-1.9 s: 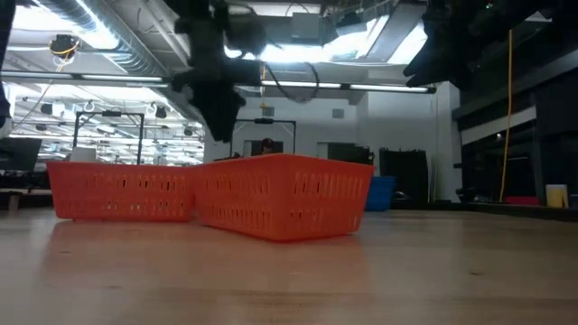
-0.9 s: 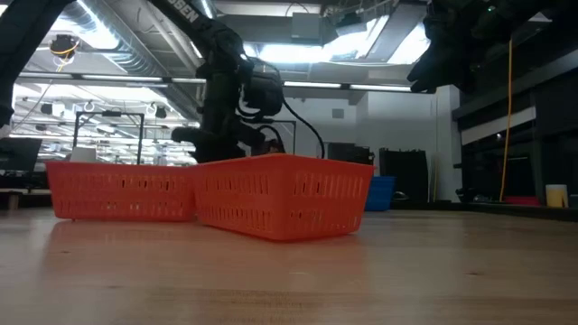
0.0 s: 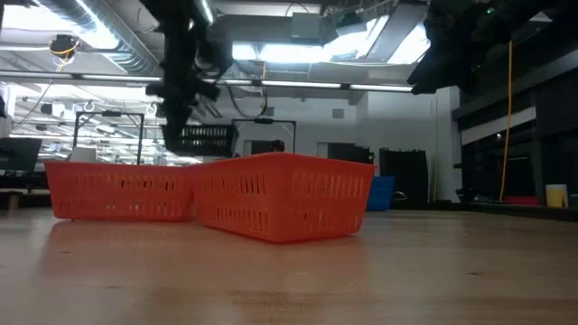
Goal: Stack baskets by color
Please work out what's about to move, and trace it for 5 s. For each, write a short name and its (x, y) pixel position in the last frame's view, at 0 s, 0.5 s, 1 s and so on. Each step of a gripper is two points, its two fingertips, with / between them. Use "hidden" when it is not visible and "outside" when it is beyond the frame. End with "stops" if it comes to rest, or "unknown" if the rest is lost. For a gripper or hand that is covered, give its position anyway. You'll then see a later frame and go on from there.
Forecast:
black plastic basket: (202, 141) (204, 159) (198, 169) (196, 176) hidden hidden hidden hidden hidden (198, 191) (198, 191)
orange plastic basket: (123, 191) (123, 191) (123, 191) (123, 191) (123, 191) (123, 191) (123, 191) (123, 191) (117, 191) (94, 190) (87, 190)
robot's left gripper: (176, 140)/(176, 140) (172, 154)/(172, 154) (170, 169)/(170, 169) (175, 169)/(174, 170) (175, 167)/(171, 170) (228, 131)/(227, 128) (259, 154)/(255, 150) (263, 170)/(260, 168) (264, 197)/(261, 195) (267, 127)/(267, 127) (205, 123)/(205, 123)

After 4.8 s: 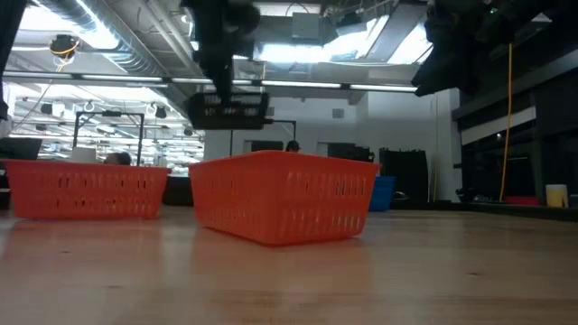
black plastic basket: (227, 111) (199, 143) (197, 165) (199, 179) (197, 187) stops
orange plastic basket: (87, 190) (87, 190) (87, 190) (87, 190) (87, 190) (87, 190) (87, 190) (87, 190) (110, 177) (197, 131) (277, 110)
robot's left gripper: (227, 105)/(227, 105) (197, 141)/(197, 141) (204, 166)/(204, 166) (206, 167)/(205, 167) (203, 164)/(202, 164) (192, 115)/(192, 108) (140, 162)/(139, 159) (120, 168)/(117, 165) (122, 200)/(120, 198) (241, 106)/(241, 106) (283, 111)/(283, 111)

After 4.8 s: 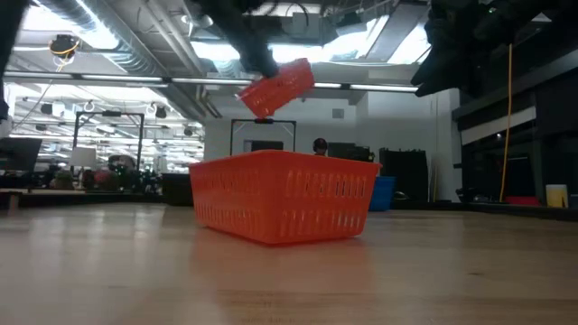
orange plastic basket: (276, 88) (277, 143) hidden hidden hidden hidden hidden hidden hidden hidden hidden
robot's left gripper: (281, 85)/(281, 85) (288, 144)/(288, 144) (283, 157)/(283, 157) (281, 158)/(280, 159) (285, 117)/(285, 113) (297, 112)/(293, 107) (284, 155)/(279, 153) (320, 157)/(315, 155) (313, 158)/(305, 155) (317, 182)/(309, 180) (314, 203)/(314, 203)
robot's right gripper: (413, 86)/(417, 96) (413, 86)/(416, 96) (413, 86)/(416, 96) (413, 86)/(416, 96) (413, 87)/(416, 96) (424, 90)/(426, 101) (534, 113)/(543, 125) (554, 101)/(559, 114) stops

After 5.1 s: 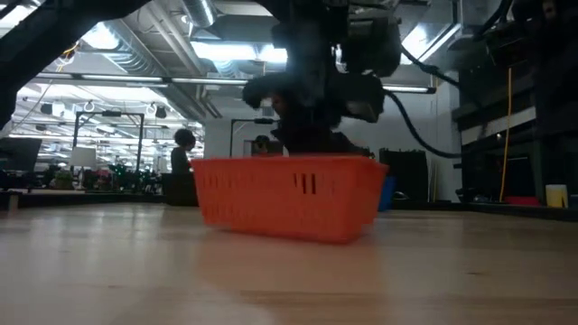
orange plastic basket: (289, 197) (331, 73) (290, 112) (270, 150) (268, 172) (269, 178) (269, 189) stops
robot's left gripper: (311, 197)/(311, 197) (326, 90)/(326, 90) (286, 113)/(286, 113) (268, 148)/(268, 148) (270, 170)/(270, 170) (272, 171)/(271, 171) (275, 155)/(275, 155) (235, 149)/(236, 149) (219, 166)/(220, 165) (229, 164)/(229, 164) (227, 166)/(227, 166)
robot's right gripper: (549, 103)/(554, 116) (530, 107)/(535, 119) (482, 96)/(489, 108) (440, 77)/(447, 89) (439, 82)/(447, 94) (440, 82)/(448, 94) stops

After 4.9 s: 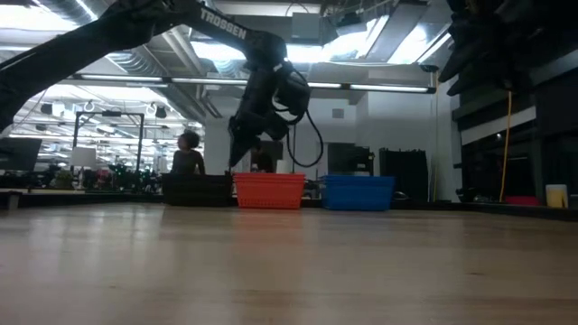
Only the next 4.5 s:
robot's left gripper: (230, 166)/(231, 166) (209, 182)/(209, 182) (231, 178)/(231, 178) (241, 115)/(241, 115) (203, 32)/(203, 32) (195, 53)/(195, 53) (183, 94)/(183, 94) (172, 110)/(172, 110) (161, 140)/(161, 140) (161, 140)/(161, 140)
robot's right gripper: (443, 83)/(450, 95) (445, 82)/(452, 95) (445, 82)/(452, 95) (445, 77)/(451, 90) (455, 53)/(452, 65) (472, 49)/(461, 64) (479, 73)/(466, 84) (475, 94)/(464, 104) (478, 101)/(468, 110) (478, 101)/(468, 110)

